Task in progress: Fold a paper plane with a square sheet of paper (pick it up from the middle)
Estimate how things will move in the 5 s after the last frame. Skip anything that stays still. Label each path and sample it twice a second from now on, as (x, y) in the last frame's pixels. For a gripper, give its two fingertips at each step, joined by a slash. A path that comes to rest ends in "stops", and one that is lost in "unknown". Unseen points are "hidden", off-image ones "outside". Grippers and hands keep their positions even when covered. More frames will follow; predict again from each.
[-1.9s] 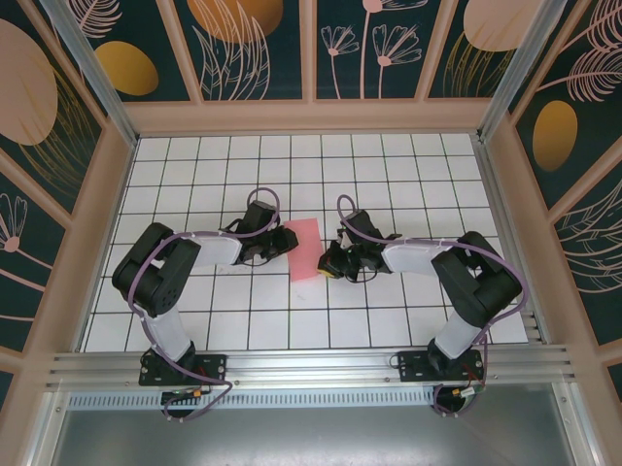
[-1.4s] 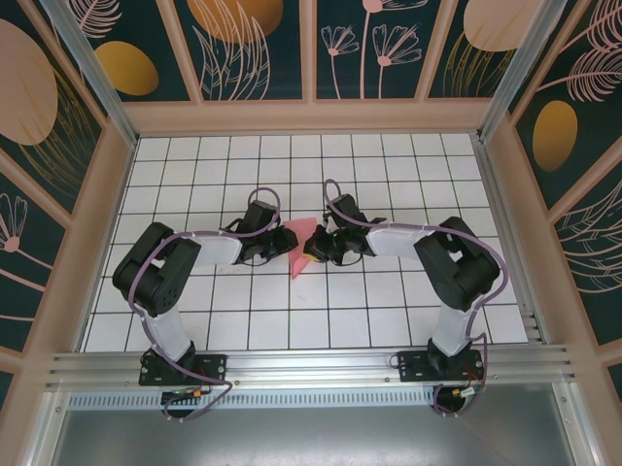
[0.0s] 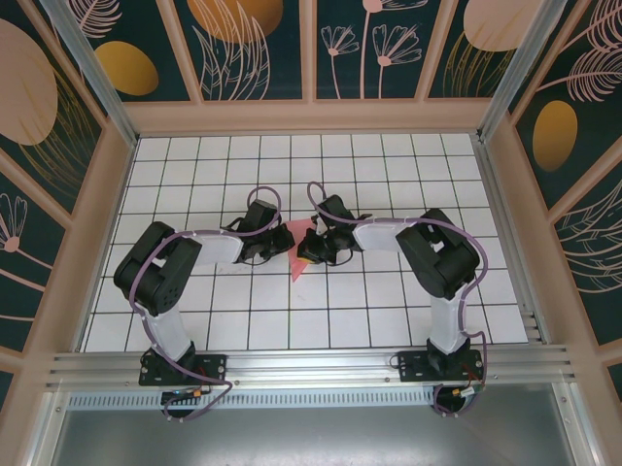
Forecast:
robot's left gripper: (290, 242)/(292, 242) (290, 243)/(292, 242) (287, 241)/(290, 240) (279, 233)/(283, 231) (292, 245)/(292, 244) (293, 250)/(293, 250) stops
robot's right gripper: (299, 257)/(300, 258) (298, 258)/(299, 258) (294, 256)/(301, 259) (296, 257)/(300, 258) (299, 258)/(299, 258) (299, 258)/(300, 258) (300, 259)/(300, 259) (297, 273)/(298, 273) (299, 275)/(299, 275) (298, 274)/(298, 274) (296, 279)/(296, 279)

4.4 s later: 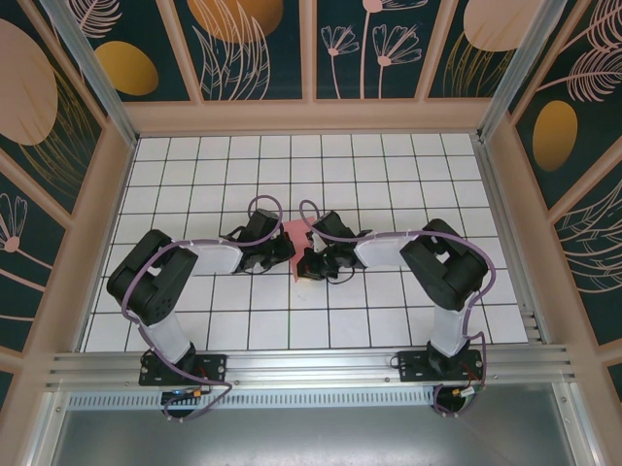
robot's left gripper: (291, 251)/(292, 251) (291, 251)/(292, 251) (291, 252)/(292, 251) (291, 252)/(292, 251) (292, 248)/(295, 247) (295, 271)/(296, 271) (295, 273)/(295, 273) stops
robot's right gripper: (298, 275)/(299, 275) (295, 276)/(296, 276) (300, 266)/(301, 266) (304, 263)/(304, 263) (303, 264)/(303, 264) (302, 263)/(302, 264) (304, 264)/(304, 264) (306, 258)/(307, 258) (320, 237)/(320, 237) (299, 258)/(299, 258) (301, 259)/(301, 259)

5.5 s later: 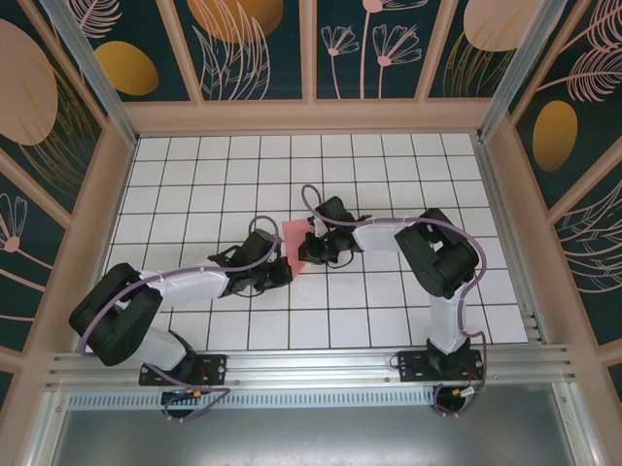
pink paper sheet: (300, 244) (301, 244) (301, 244) (303, 241) (304, 241) (304, 241) (305, 240) (312, 235) (327, 232) stops
robot's left gripper: (290, 277)/(290, 276) (299, 269)/(299, 269) (296, 273)/(297, 273) (292, 268)/(292, 268) (291, 260)/(291, 260) (289, 260)/(290, 260) (289, 260)/(290, 260) (283, 248)/(298, 245) (287, 228)/(306, 231) (301, 238)/(317, 247) (311, 241)/(317, 246)
robot's right gripper: (301, 259)/(301, 259) (301, 259)/(301, 259) (301, 259)/(301, 259) (302, 255)/(302, 256) (313, 242)/(323, 246) (315, 242)/(323, 246) (310, 243)/(314, 245) (320, 235)/(320, 235) (326, 229)/(327, 229) (329, 232)/(329, 232) (326, 233)/(328, 235)

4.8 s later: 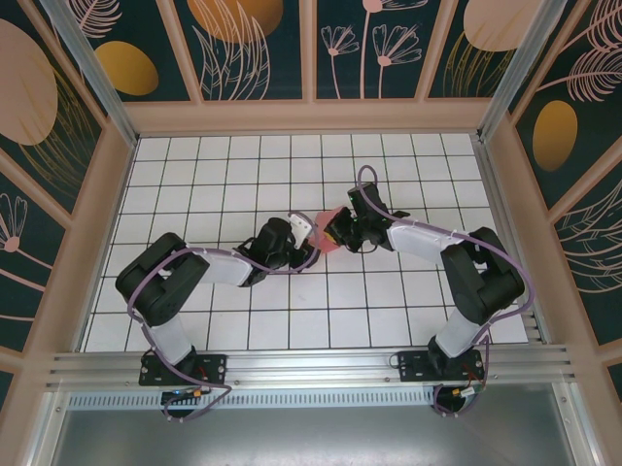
pink paper sheet: (330, 231) (333, 235) (336, 240) (334, 241) (335, 242) (337, 242) (337, 242) (337, 241) (337, 240) (333, 228) (328, 218)
robot's left gripper: (307, 241)/(318, 250) (313, 242)/(317, 245) (318, 251)/(321, 254) (322, 251)/(324, 252) (323, 252)/(327, 254) (325, 254)/(327, 254) (324, 256)/(329, 257) (321, 256)/(326, 257) (324, 258)/(326, 258) (312, 248)/(312, 248) (302, 234)/(302, 234)
robot's right gripper: (327, 233)/(327, 233) (329, 226)/(337, 235) (334, 239)/(342, 246) (332, 241)/(339, 246) (332, 242)/(340, 247) (333, 239)/(342, 246) (334, 238)/(343, 244) (334, 237)/(343, 244) (334, 239)/(343, 246) (343, 226)/(352, 233) (346, 221)/(356, 228)

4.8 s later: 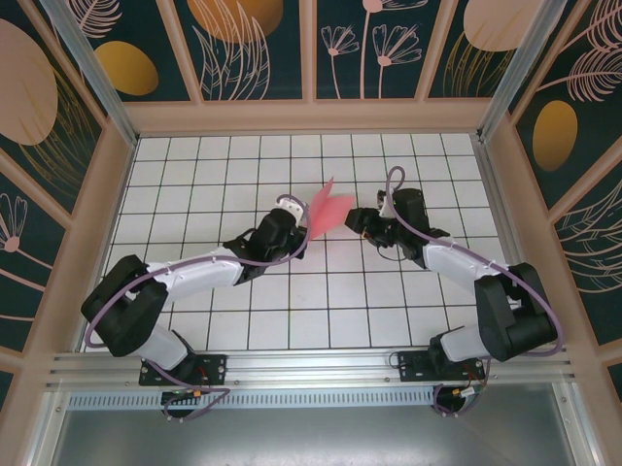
pink paper sheet: (326, 212) (331, 228) (335, 237) stops
robot's left gripper: (303, 229)/(304, 229) (308, 246)/(309, 246) (317, 255)/(318, 255) (323, 262)/(324, 262) (324, 259)/(324, 259) (323, 258)/(323, 258) (319, 256)/(326, 256) (315, 241)/(324, 240) (323, 246)/(330, 245) (330, 249)/(332, 249) (328, 249)/(335, 249)
robot's right gripper: (345, 220)/(355, 227) (347, 221)/(357, 229) (344, 234)/(354, 241) (336, 238)/(345, 244) stops

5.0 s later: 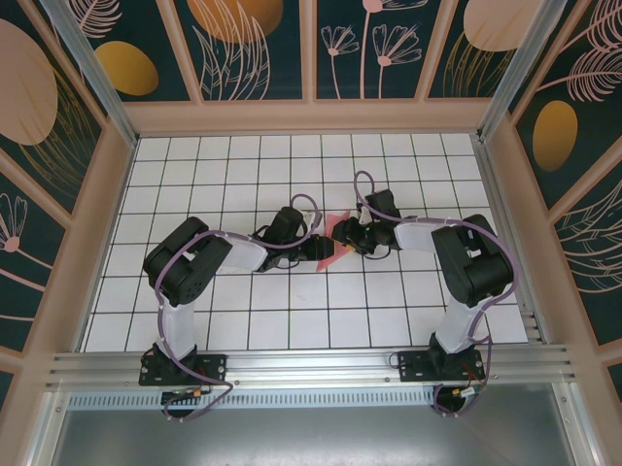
robot's left gripper: (328, 249)/(335, 249) (316, 244)/(324, 243) (324, 247)/(329, 246) (324, 246)/(327, 245) (323, 247)/(326, 246) (323, 246)/(326, 246) (323, 238)/(327, 237) (326, 244)/(329, 243) stops

